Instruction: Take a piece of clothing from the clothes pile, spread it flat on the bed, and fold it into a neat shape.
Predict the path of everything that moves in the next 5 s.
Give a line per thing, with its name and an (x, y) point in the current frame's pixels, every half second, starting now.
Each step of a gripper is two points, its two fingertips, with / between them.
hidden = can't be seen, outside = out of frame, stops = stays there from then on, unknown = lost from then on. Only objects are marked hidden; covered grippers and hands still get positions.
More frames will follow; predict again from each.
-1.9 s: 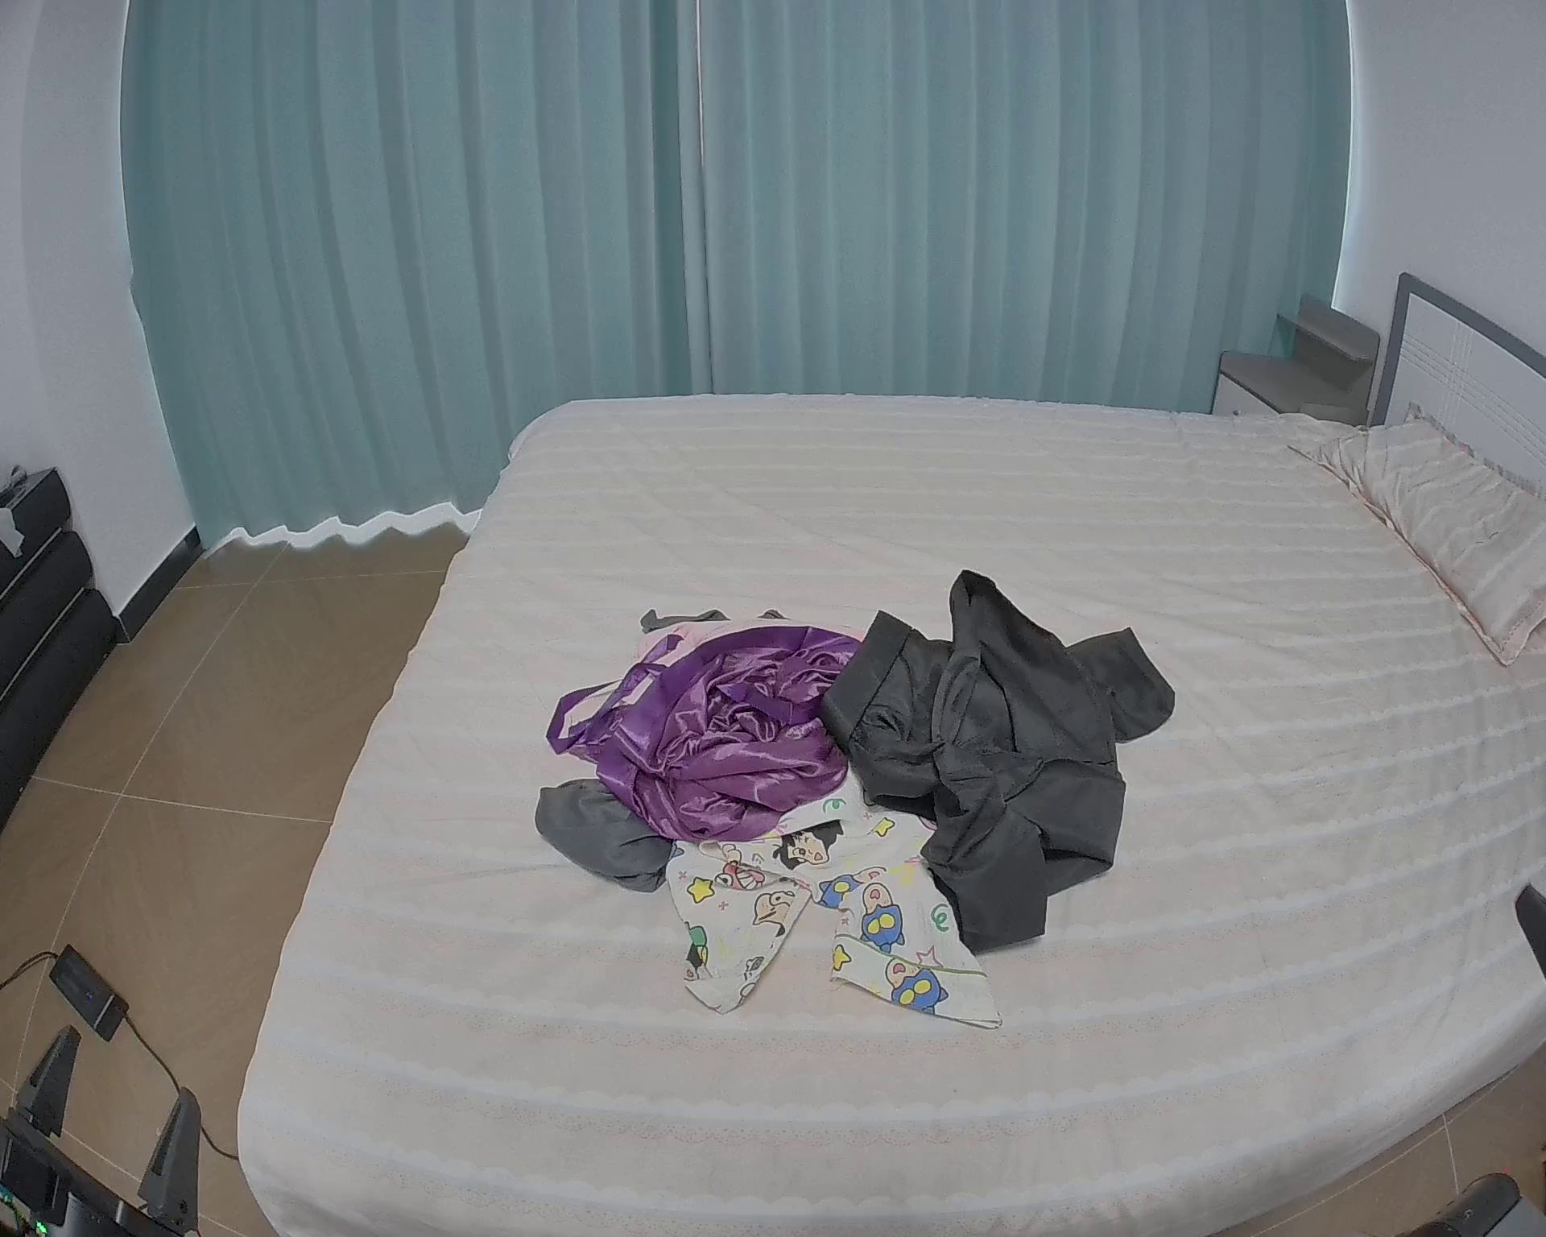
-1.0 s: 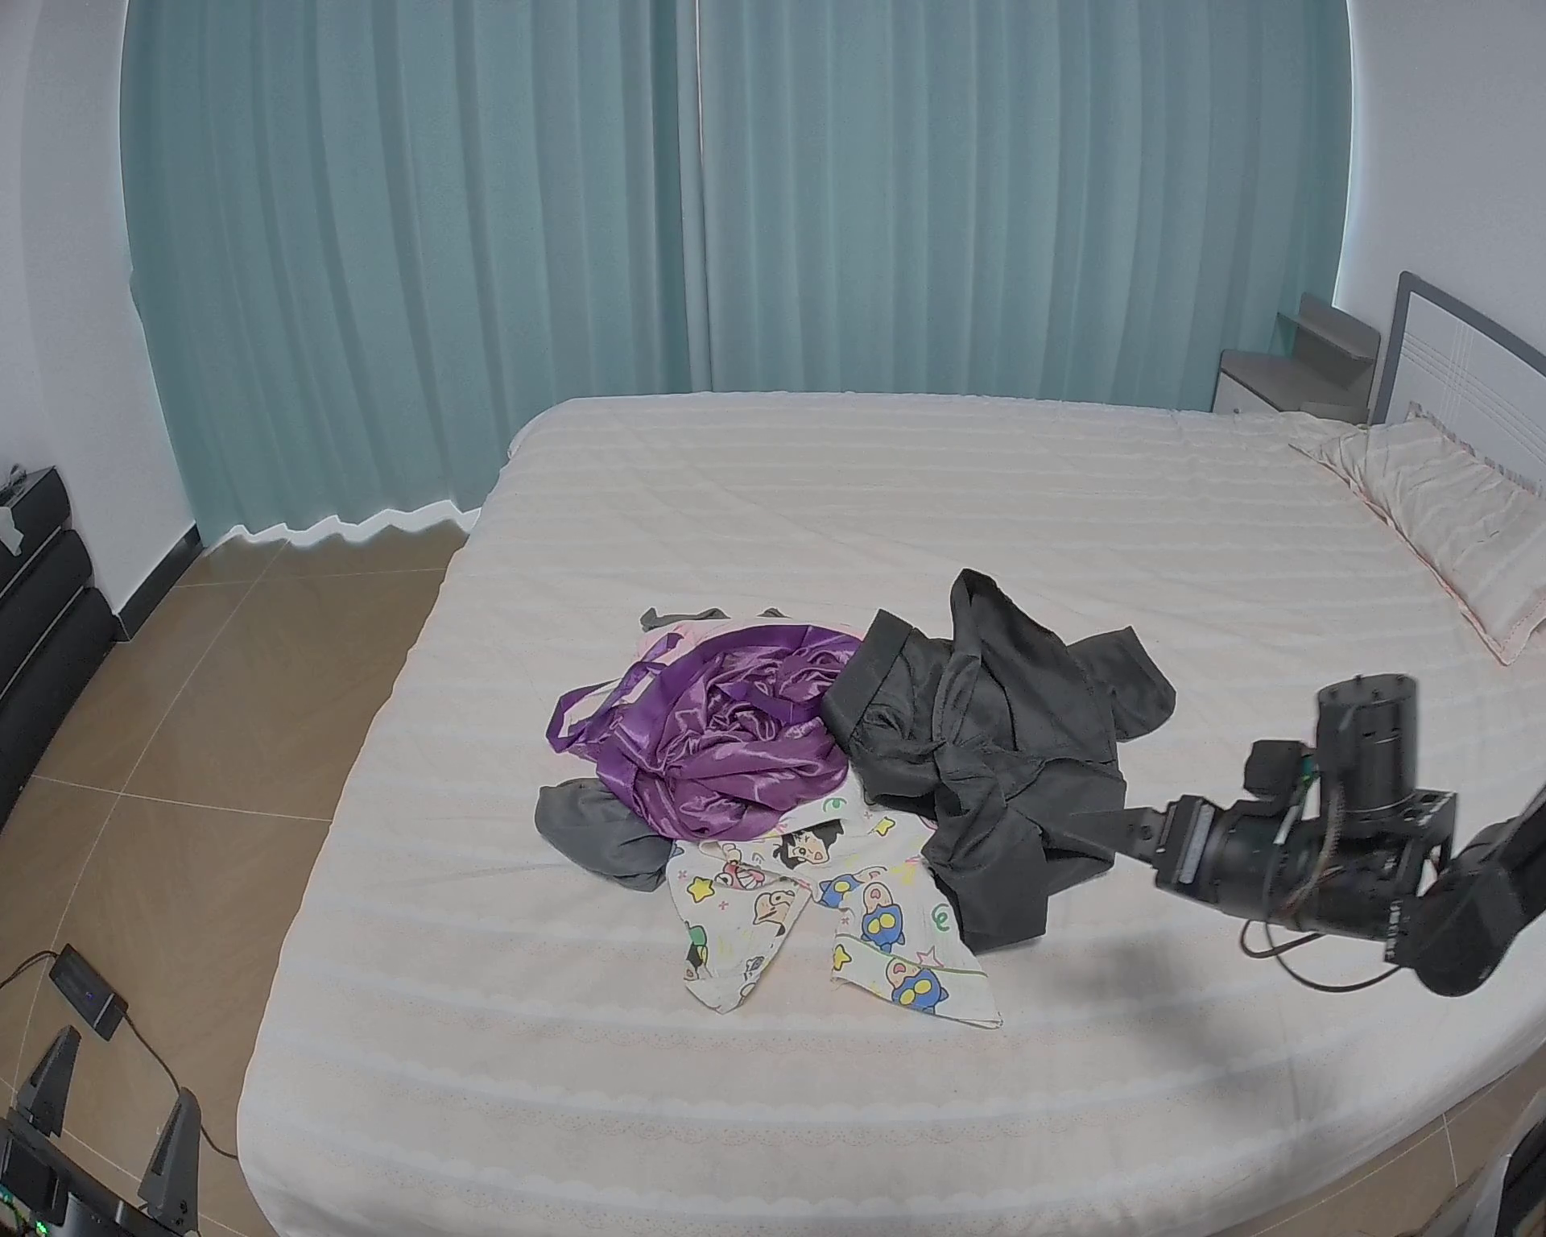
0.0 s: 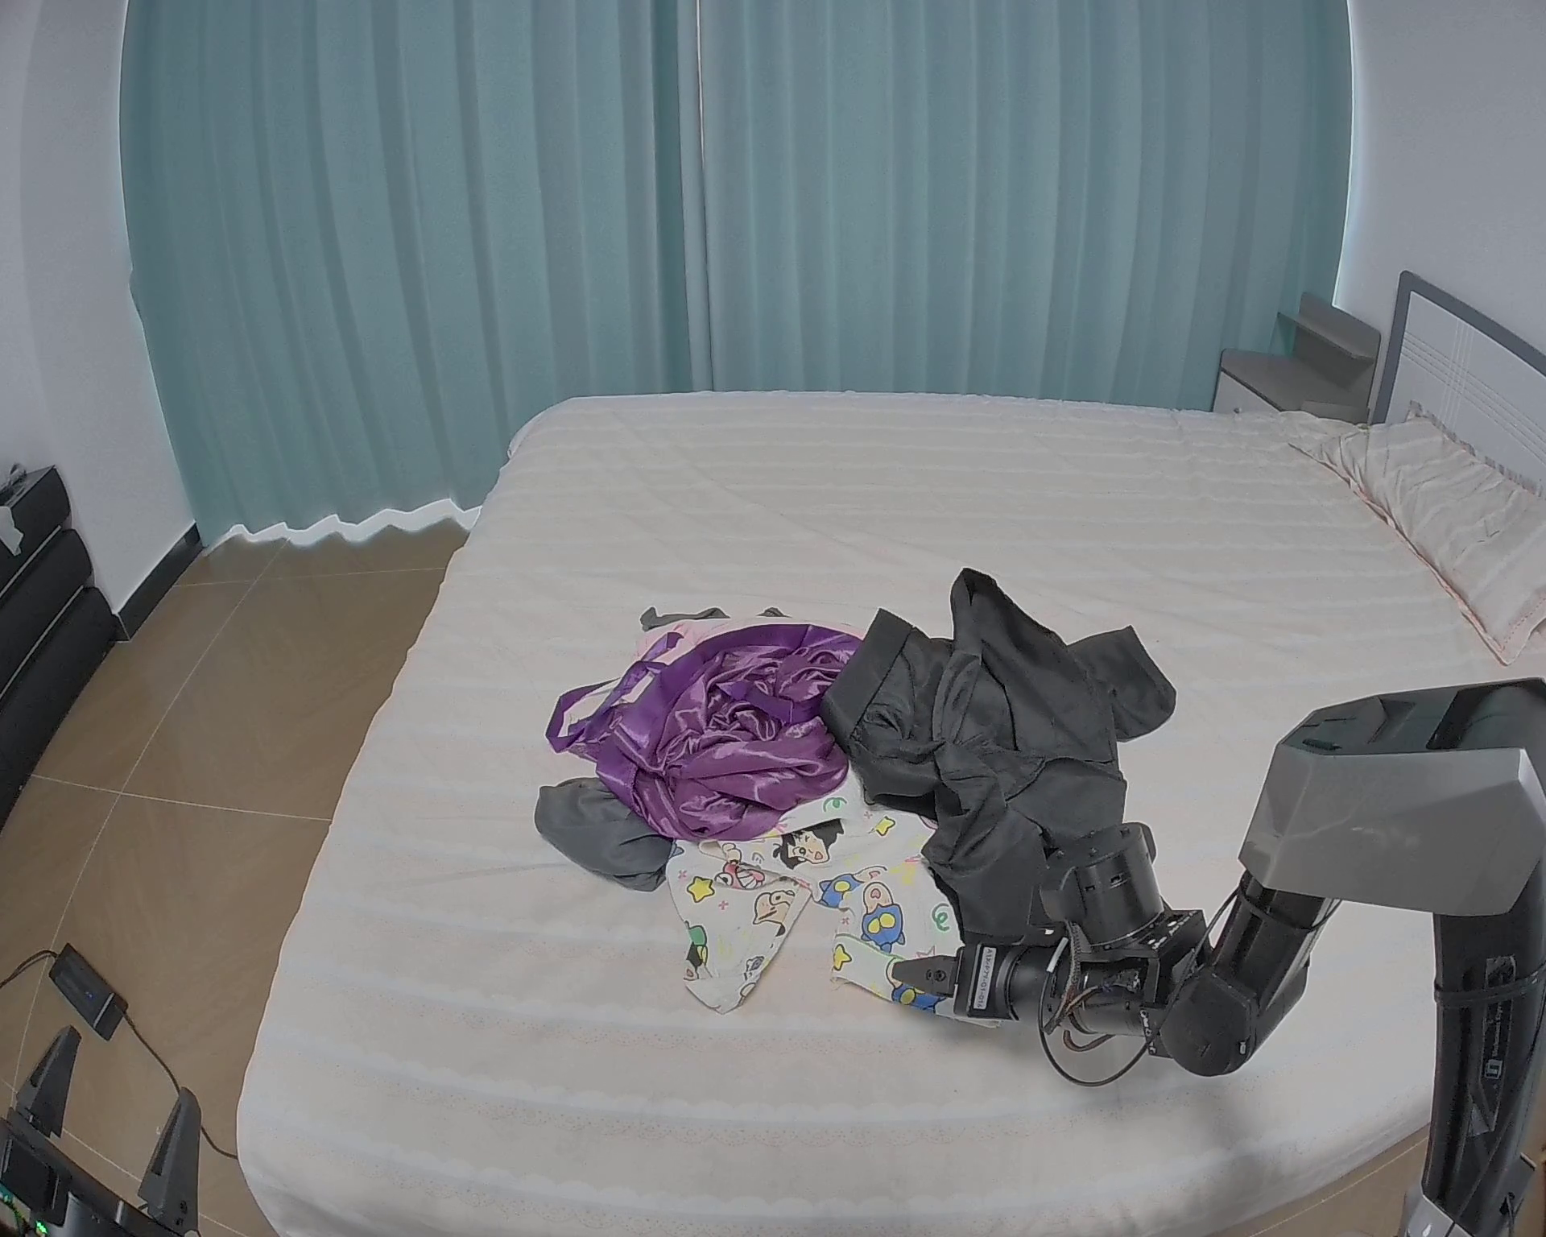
white cartoon-print shirt: (826, 884) (826, 884) (828, 885) (837, 886) (859, 884) (894, 882) (945, 871) (978, 857) (980, 841) (978, 824) (989, 828)
robot's left gripper: (76, 1031)/(185, 1090) (76, 1031)/(185, 1090) (76, 1031)/(185, 1090) (76, 1031)/(185, 1090) (75, 1029)/(187, 1092) (8, 916)/(96, 1000) (311, 889)/(415, 1018) (589, 938)/(694, 1037) (675, 995)/(773, 1071) (708, 971)/(808, 1024) (766, 959)/(797, 968)
robot's right gripper: (902, 966)/(998, 977) (874, 968)/(973, 975) (912, 972)/(919, 973) (932, 970)/(936, 971) (991, 967)/(994, 966) (1073, 894)/(1074, 893) (1190, 759)/(1189, 759) (1217, 647)/(1214, 648) (1181, 585)/(1180, 587) (1174, 533)/(1172, 536) (1166, 536)/(1165, 539)

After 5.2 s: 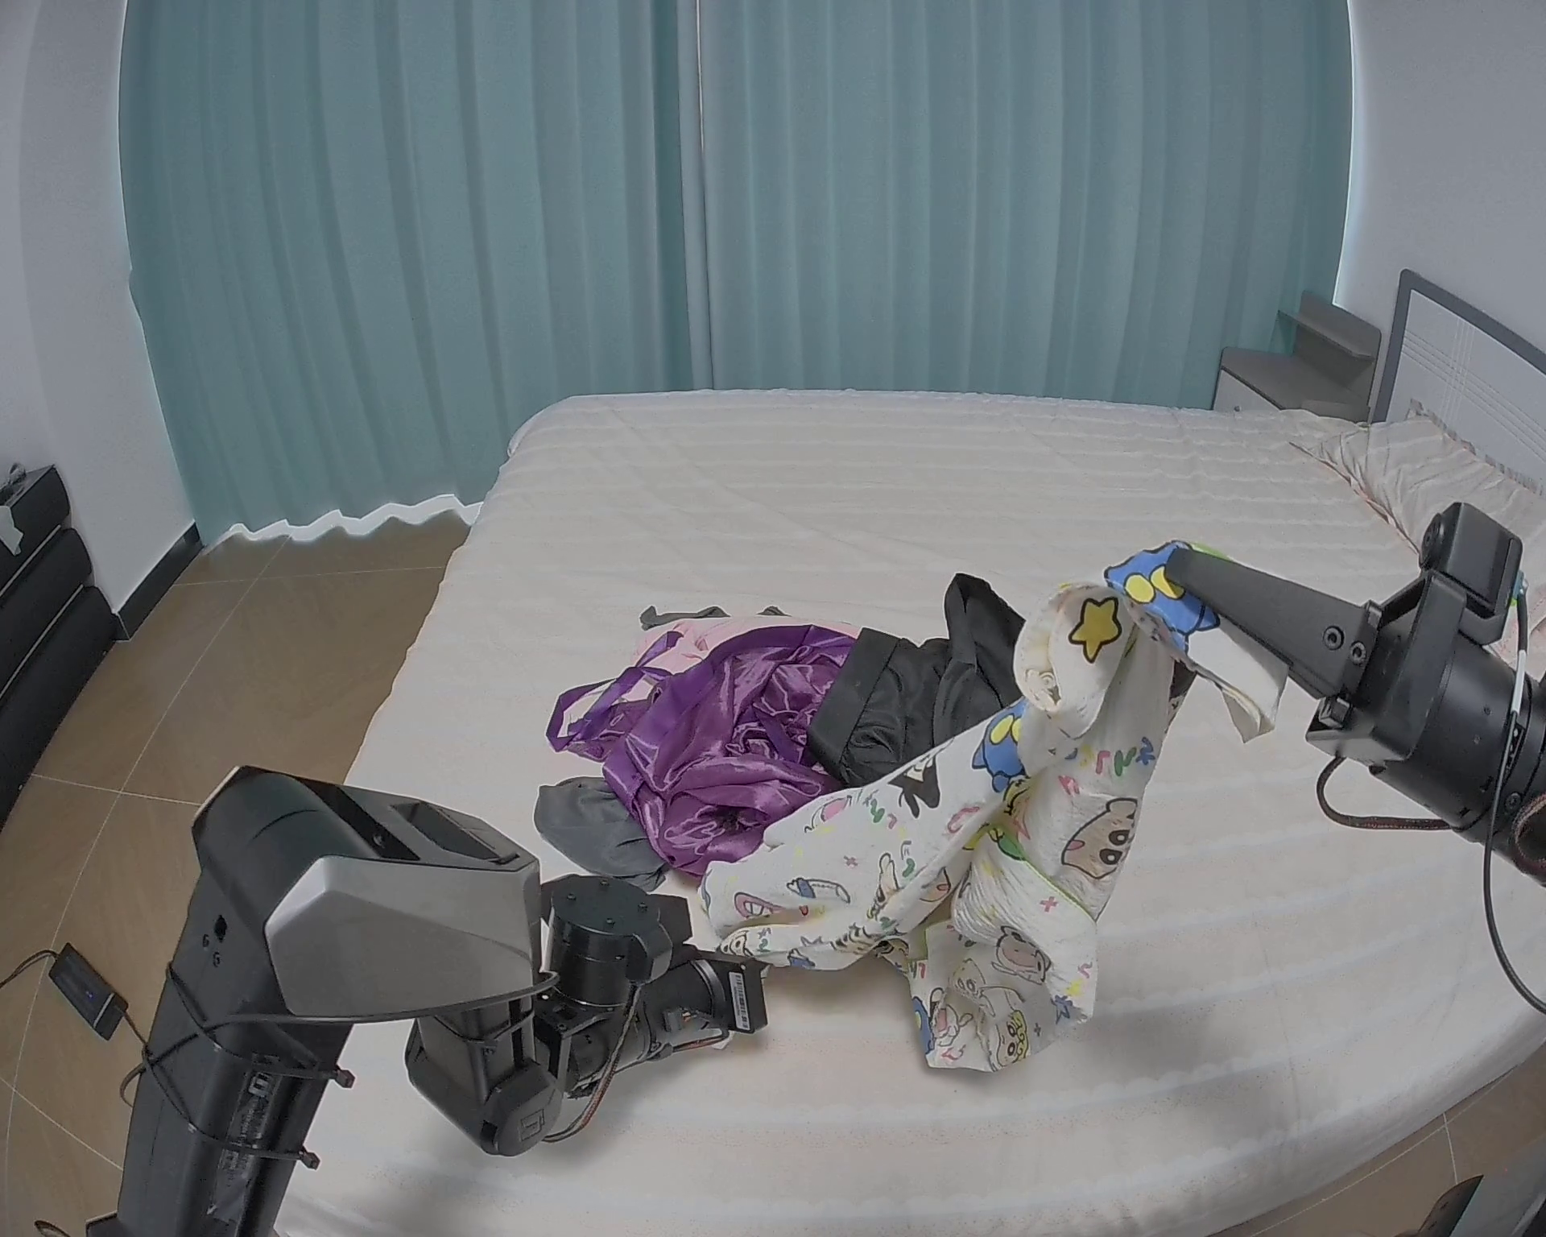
white cartoon-print shirt: (995, 836) (966, 825) (937, 814) (877, 879) (884, 911) (884, 904) (884, 885) (879, 880) (864, 875) (840, 869) (827, 879)
robot's left gripper: (766, 945)/(770, 946) (712, 888)/(717, 888) (655, 679)/(661, 677) (666, 678)/(672, 675) (736, 768)/(742, 766) (735, 776)/(741, 773) (738, 769)/(744, 767) (739, 762)/(744, 760) (736, 755)/(742, 753) (726, 732)/(732, 730) (727, 730)/(732, 727)
robot's right gripper: (1176, 560)/(1176, 563) (1148, 711)/(1149, 713) (1183, 494)/(1184, 499) (1159, 680)/(1159, 683) (1089, 753)/(1089, 755) (1085, 764)/(1085, 766) (1104, 741)/(1104, 744) (1118, 726)/(1118, 728) (1131, 704)/(1131, 708) (1142, 694)/(1142, 697) (1155, 682)/(1155, 685)

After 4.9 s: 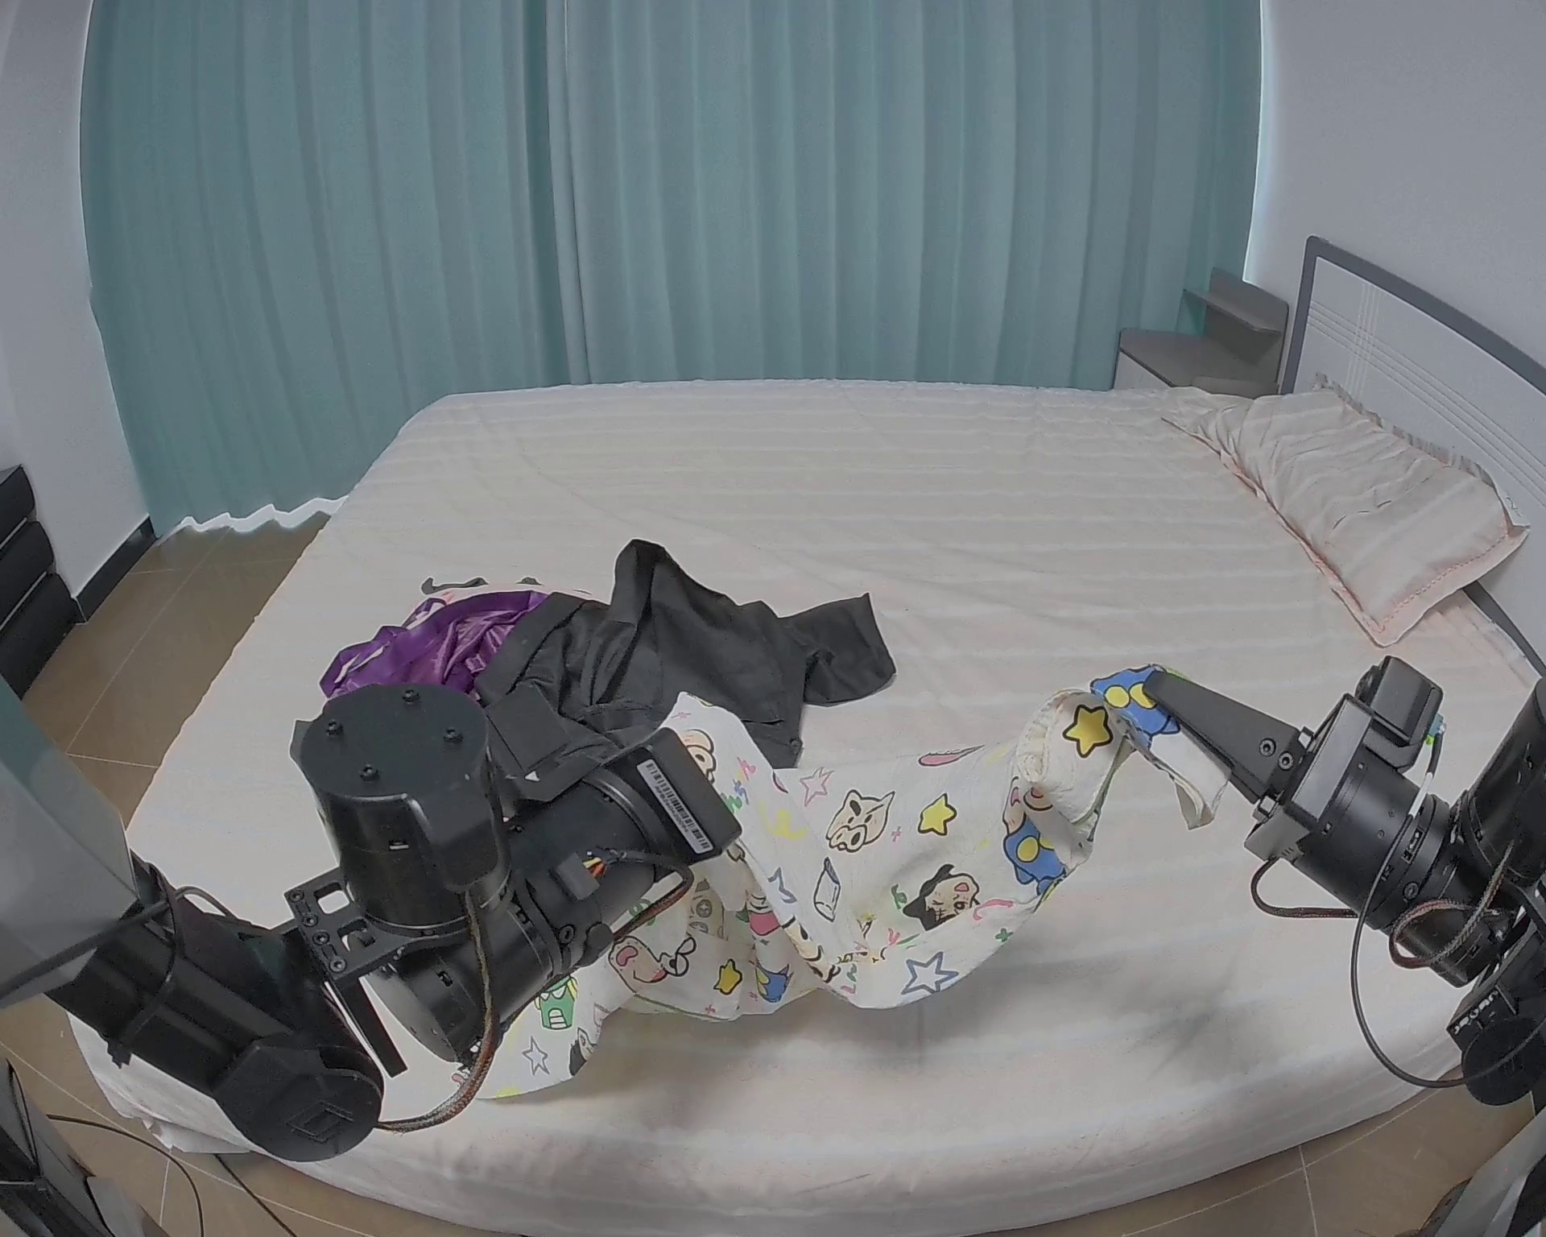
white cartoon-print shirt: (829, 877) (823, 886) (818, 895) (816, 899) (816, 899) (825, 893) (847, 877) (887, 861) (929, 835) (925, 793) (911, 765)
robot's left gripper: (727, 730)/(732, 727) (724, 724)/(729, 721) (720, 717)/(725, 715) (717, 705)/(722, 702) (717, 706)/(722, 703) (719, 711)/(724, 708) (705, 692)/(711, 688) (667, 624)/(672, 620) (567, 522)/(572, 517) (461, 470)/(465, 464) (478, 524)/(483, 519)
robot's right gripper: (1155, 682)/(1154, 686) (1167, 667)/(1167, 670) (1173, 661)/(1173, 665) (1174, 661)/(1173, 664) (1173, 663)/(1173, 666) (1173, 663)/(1173, 666) (1193, 648)/(1192, 651) (1256, 604)/(1254, 608) (1407, 534)/(1402, 537) (1450, 345)/(1445, 351) (1356, 388)/(1353, 393)

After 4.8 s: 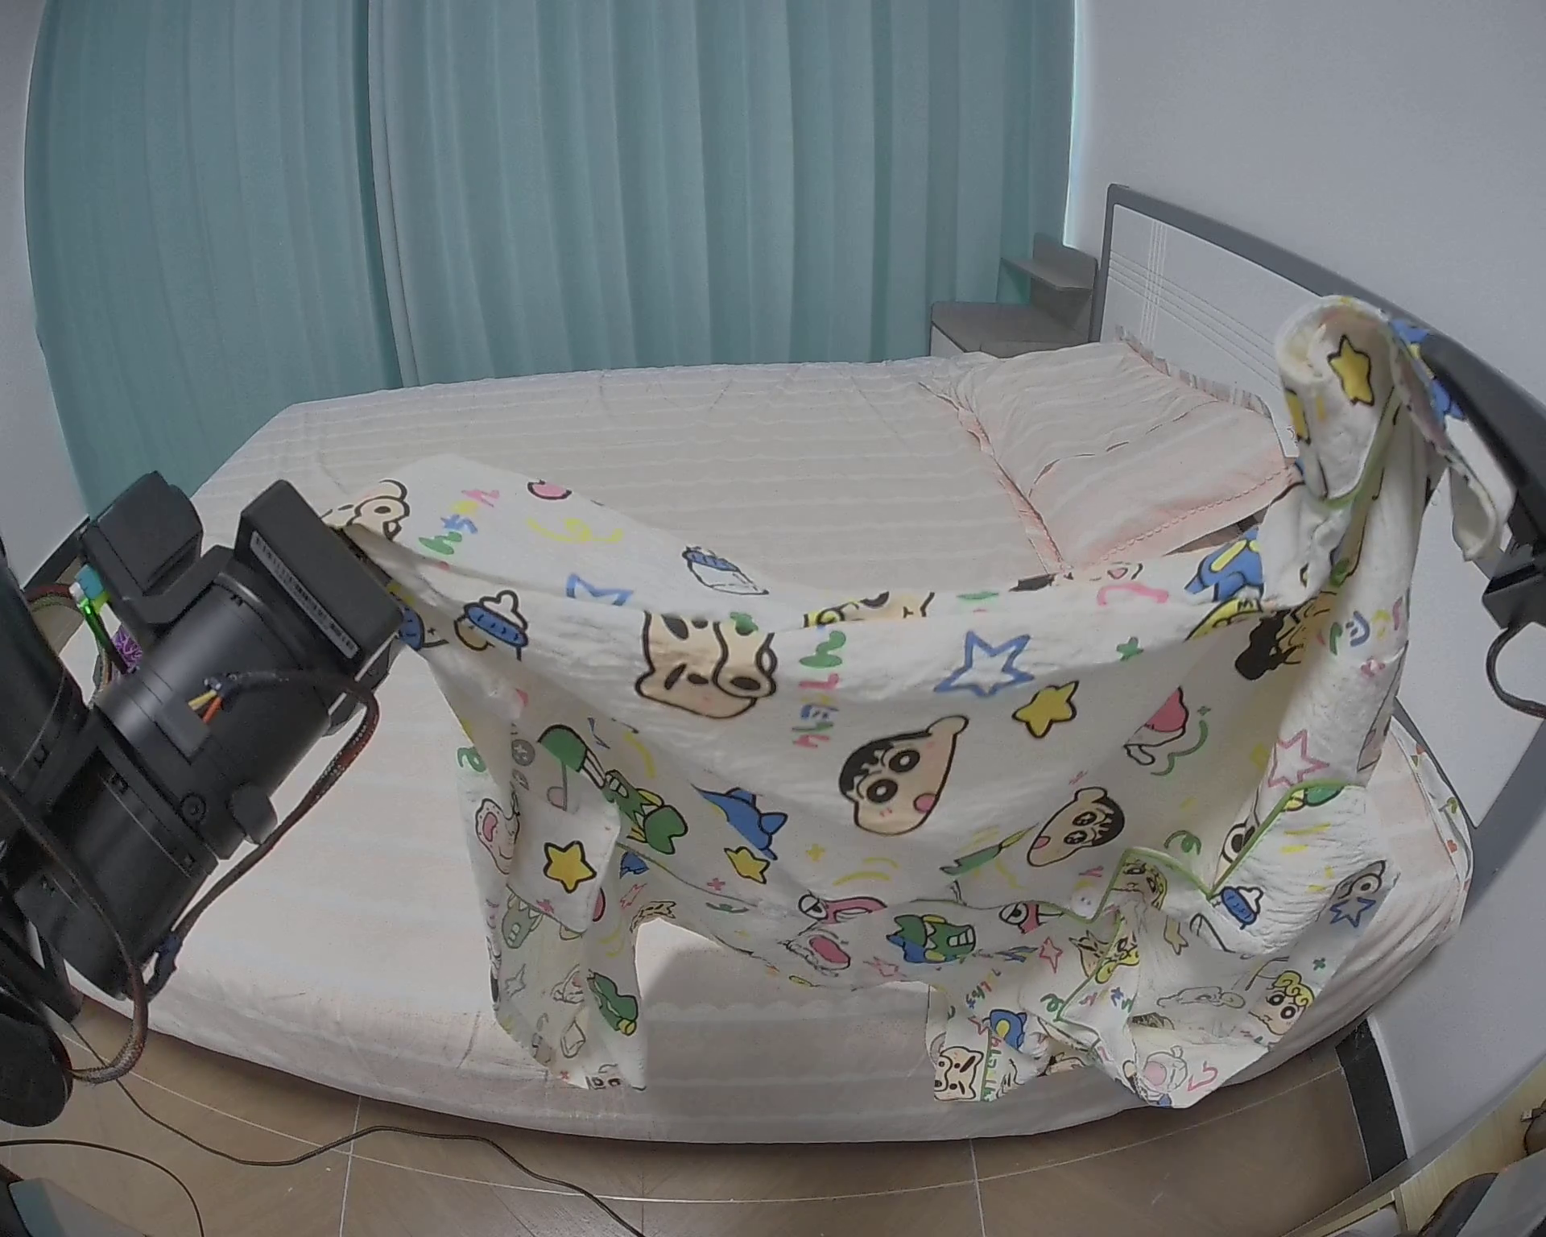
white cartoon-print shirt: (918, 766) (901, 763) (868, 791) (854, 843) (846, 904) (834, 937) (828, 948) (822, 959) stops
robot's left gripper: (452, 476)/(457, 470) (491, 559)/(495, 554) (502, 549)/(507, 545) (587, 624)/(591, 621) (619, 694)/(623, 691) (617, 727)/(621, 725) (543, 753)/(616, 691) (480, 742)/(546, 677) (441, 747)/(503, 669) (402, 889)/(456, 792) (395, 895)/(442, 793)
robot's right gripper: (1428, 341)/(1423, 347) (1283, 317)/(1282, 322) (1188, 363)/(1189, 368) (1143, 429)/(1145, 433) (1107, 526)/(1109, 529) (1074, 593)/(1076, 595) (1039, 569)/(1084, 634) (1062, 595)/(1107, 661) (1153, 703)/(1202, 766) (1181, 883)/(1258, 895) (1102, 929)/(1190, 922)

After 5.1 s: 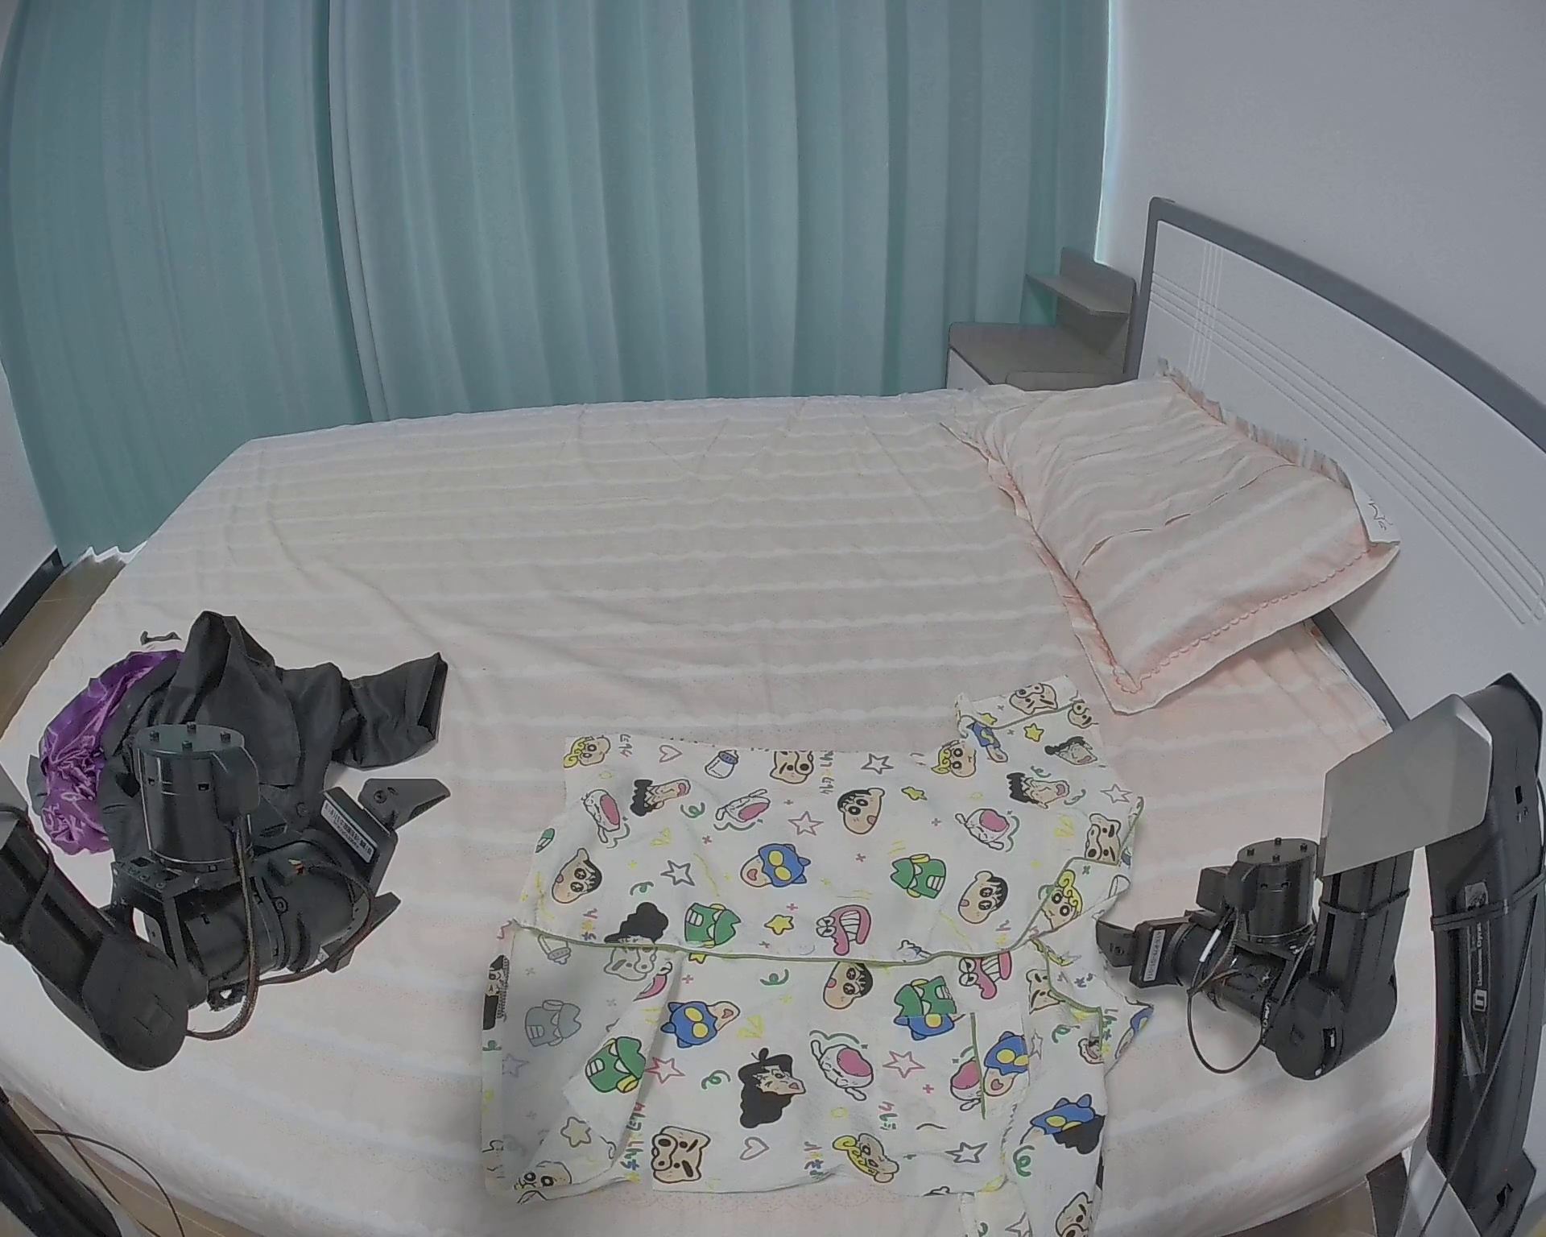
white cartoon-print shirt: (821, 962) (821, 962) (821, 962) (829, 962) (837, 962) (848, 962) (855, 962) (855, 962) (855, 962) (864, 957) (888, 945)
robot's left gripper: (396, 896)/(443, 793) (399, 900)/(446, 798) (401, 902)/(449, 801) (400, 902)/(448, 801) (400, 901)/(447, 798) (401, 902)/(448, 800) (402, 903)/(448, 801) (402, 903)/(449, 801) (442, 945)/(498, 849) (480, 1008)/(543, 918) (492, 1002)/(550, 908)
robot's right gripper: (1099, 923)/(1187, 916) (1050, 933)/(1140, 921) (1074, 937)/(1086, 936) (1145, 884)/(1148, 885) (1204, 863)/(1207, 863) (1242, 897)/(1246, 898) (1228, 901)/(1285, 916) (1196, 806)/(1268, 839) (1125, 842)/(1192, 888) (1106, 878)/(1166, 936) (1106, 878)/(1166, 937)

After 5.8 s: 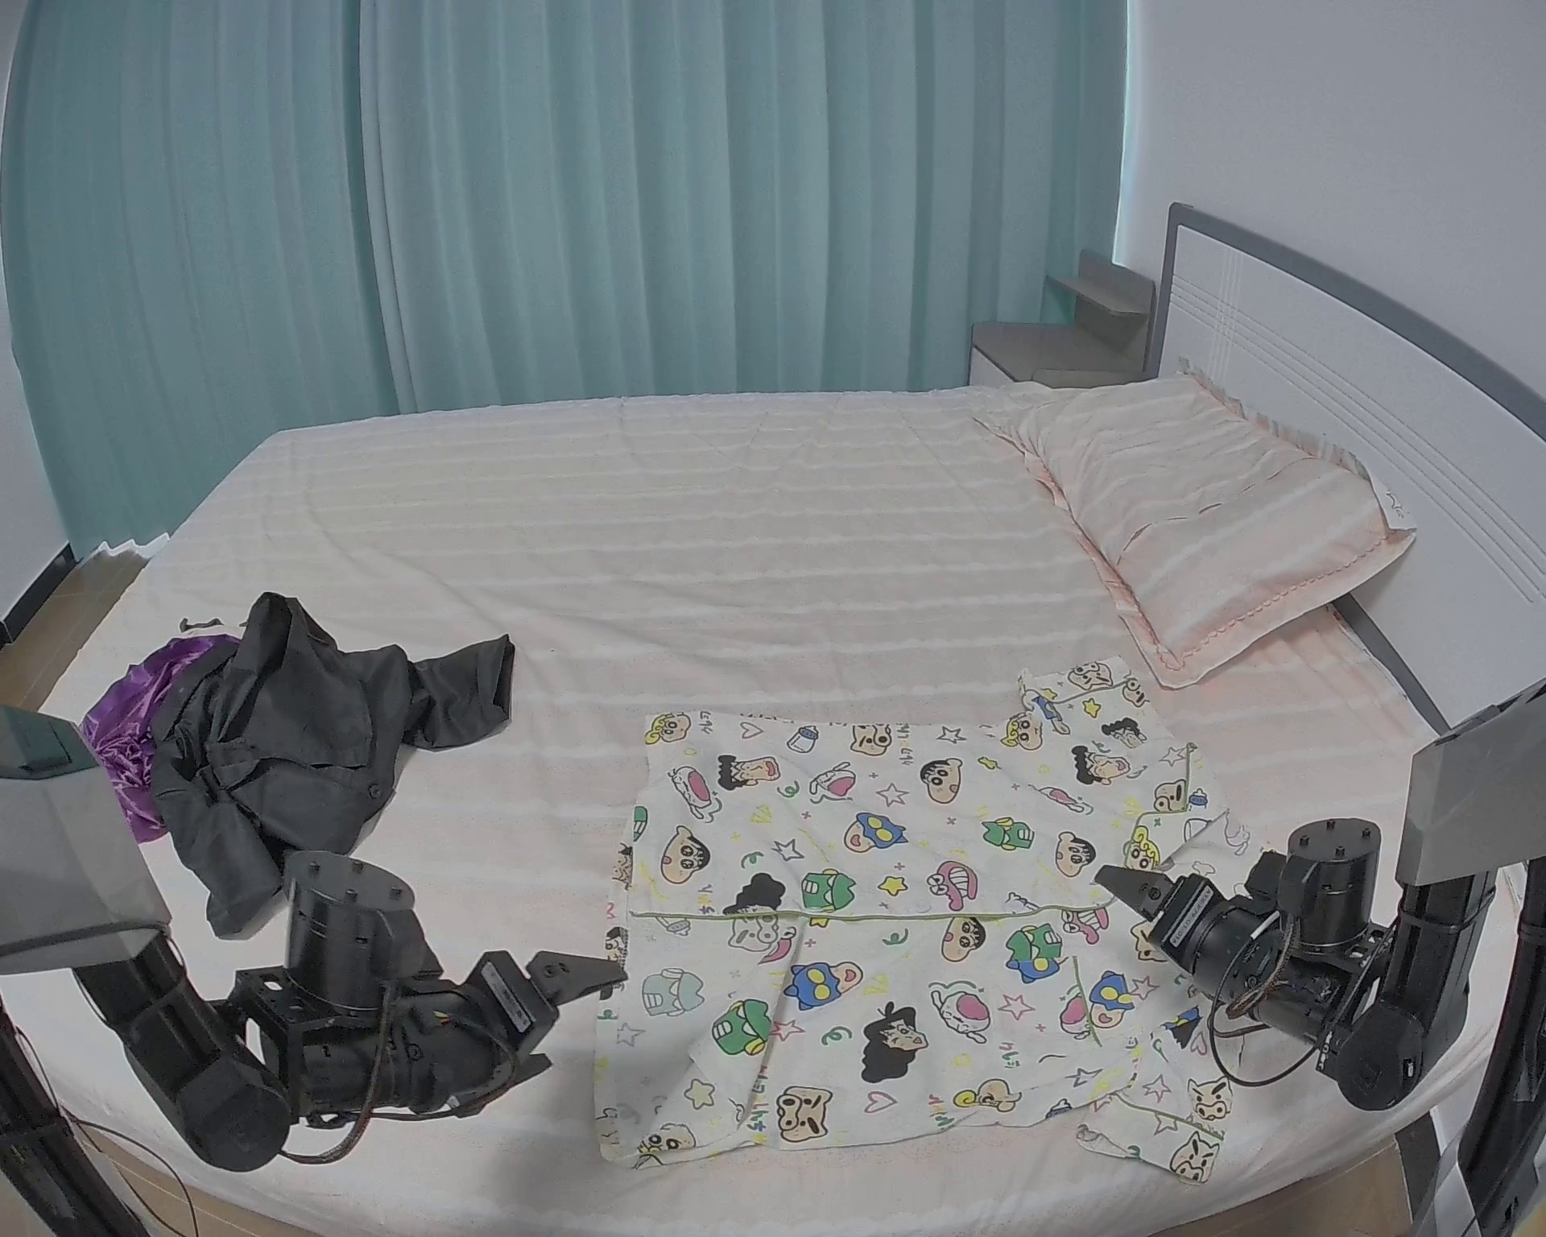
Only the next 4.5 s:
robot's left gripper: (552, 1056)/(626, 974) (645, 1052)/(753, 1007) (687, 1075)/(805, 1048) (706, 1060)/(793, 1044) (686, 1004)/(691, 1002) (638, 944)/(642, 942) (606, 934)/(610, 933) (553, 940)/(641, 906) (508, 978)/(593, 919) (537, 1059)/(627, 1000)
robot's right gripper: (1105, 873)/(1164, 932) (1106, 865)/(1165, 925) (1106, 865)/(1165, 925) (1106, 865)/(1165, 925) (1107, 864)/(1165, 924) (1107, 863)/(1166, 924) (1108, 862)/(1167, 923) (1110, 863)/(1168, 923) (1134, 862)/(1192, 924) (1173, 884)/(1229, 948)

